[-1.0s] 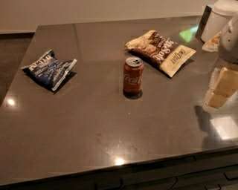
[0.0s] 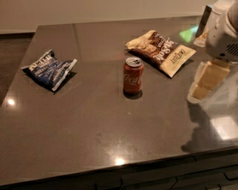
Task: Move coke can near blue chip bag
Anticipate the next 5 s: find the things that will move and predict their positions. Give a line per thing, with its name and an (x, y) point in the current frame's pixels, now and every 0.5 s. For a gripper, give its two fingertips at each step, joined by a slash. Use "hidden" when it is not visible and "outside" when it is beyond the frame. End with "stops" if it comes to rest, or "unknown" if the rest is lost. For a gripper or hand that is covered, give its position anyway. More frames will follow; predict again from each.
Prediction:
red coke can: (133, 76) (133, 76) (133, 76) (133, 76) (133, 76) (133, 75) (131, 72) (115, 64) (99, 57) (86, 60) (82, 64)
robot gripper: (192, 100)/(195, 43) (173, 91)/(180, 44) (153, 82)/(164, 45) (142, 81)/(152, 49) (132, 83)/(142, 53) (129, 79)/(137, 58) (128, 73)/(133, 62) (111, 66)/(117, 55) (94, 58)/(100, 48) (82, 61)/(88, 51) (78, 65)/(83, 55)

